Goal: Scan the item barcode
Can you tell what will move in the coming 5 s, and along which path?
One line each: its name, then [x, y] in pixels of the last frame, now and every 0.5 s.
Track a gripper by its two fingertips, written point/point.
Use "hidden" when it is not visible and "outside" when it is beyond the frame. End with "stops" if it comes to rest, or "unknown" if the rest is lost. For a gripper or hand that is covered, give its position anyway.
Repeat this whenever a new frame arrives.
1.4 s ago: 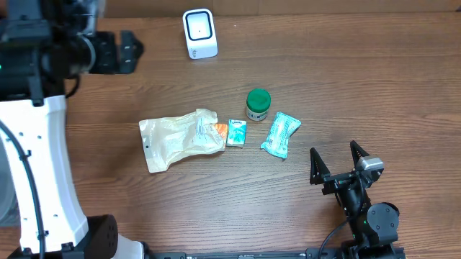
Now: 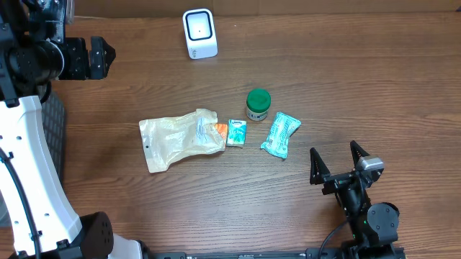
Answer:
robot's right gripper: [313, 153]/[350, 145] [313, 153]/[349, 145] [313, 153]/[350, 145] [313, 153]/[349, 144] [304, 165]/[339, 150] [308, 142]/[346, 129] [299, 108]/[335, 102] [293, 114]/[314, 110] [291, 106]/[307, 103] [293, 118]/[299, 118] [294, 140]/[301, 141]

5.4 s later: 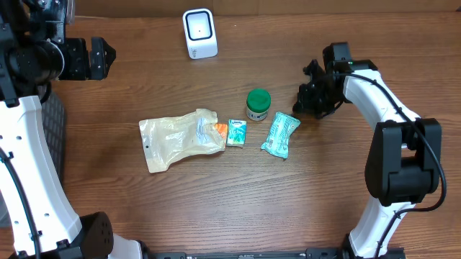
teal snack packet: [280, 135] [278, 143] [270, 145] [270, 145] [270, 145] [270, 145] [270, 146] [268, 148] [267, 149] [265, 151] [264, 152]
robot's right gripper: [295, 108]/[295, 108] [293, 125]/[293, 125] [294, 141]/[294, 141] [309, 115]/[334, 117] [293, 129]/[314, 131] [283, 140]/[298, 142] [274, 142]/[282, 143] [277, 147]/[277, 147] [271, 143]/[280, 145] [269, 140]/[279, 142] [272, 147]/[273, 147]

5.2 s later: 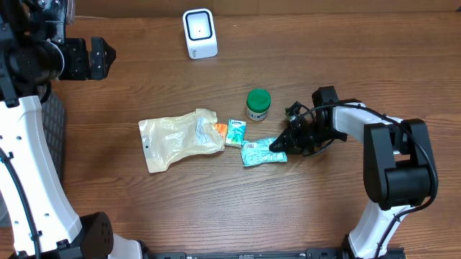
teal snack packet: [264, 152] [267, 148] [265, 123] [245, 105] [251, 100] [257, 97] [260, 96] [258, 96] [256, 98] [255, 93] [255, 71]
robot's right gripper: [273, 149]/[273, 149] [278, 146]/[278, 146] [276, 116]/[276, 116] [255, 105]/[255, 105] [268, 96]/[268, 96] [268, 97]/[268, 97] [273, 96]/[273, 96] [268, 96]/[268, 96] [267, 97]/[267, 97] [269, 96]/[269, 96] [263, 46]/[263, 46]

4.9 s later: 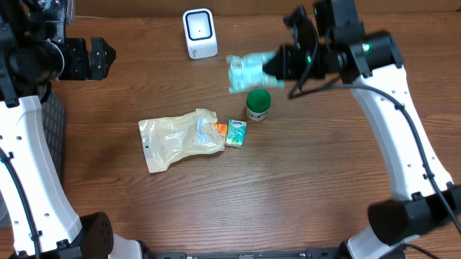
teal snack packet: [255, 71] hidden hidden hidden [204, 12] [203, 7] [221, 13] [252, 26] [335, 72] [356, 106] [359, 123]
robot's right gripper: [266, 69]/[266, 69] outside outside [211, 13]/[211, 12] [208, 13]/[208, 13] [211, 2]/[211, 2] [210, 14]/[210, 14] [253, 23]/[253, 23] [364, 81]/[364, 81] [367, 111]/[367, 111] [371, 121]/[381, 129]

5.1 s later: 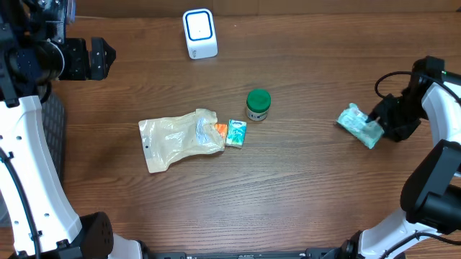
robot's right gripper: [368, 122]/[383, 135] [326, 79]/[359, 85] [245, 99]/[271, 81] [247, 108]/[269, 91] [251, 107]/[267, 95] [252, 103]/[269, 102] [249, 106]/[279, 108] [246, 95]/[277, 89] [251, 103]/[281, 94] [249, 107]/[278, 96] [248, 105]/[277, 94]

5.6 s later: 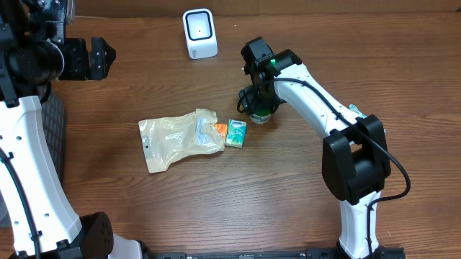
green-lidded jar: [261, 108] [262, 109] [254, 110] [230, 104] [226, 79] [240, 62] [246, 59] [241, 58] hidden hidden hidden
robot's right gripper: [250, 109]/[274, 99] [253, 108]/[271, 101] [249, 107]/[267, 100] [222, 107]/[235, 97] [220, 90]/[227, 75] [252, 61]/[254, 52] [252, 61]/[256, 52] [236, 67]/[252, 55] [228, 40]/[241, 22] [212, 12]/outside [198, 22]/[200, 3]

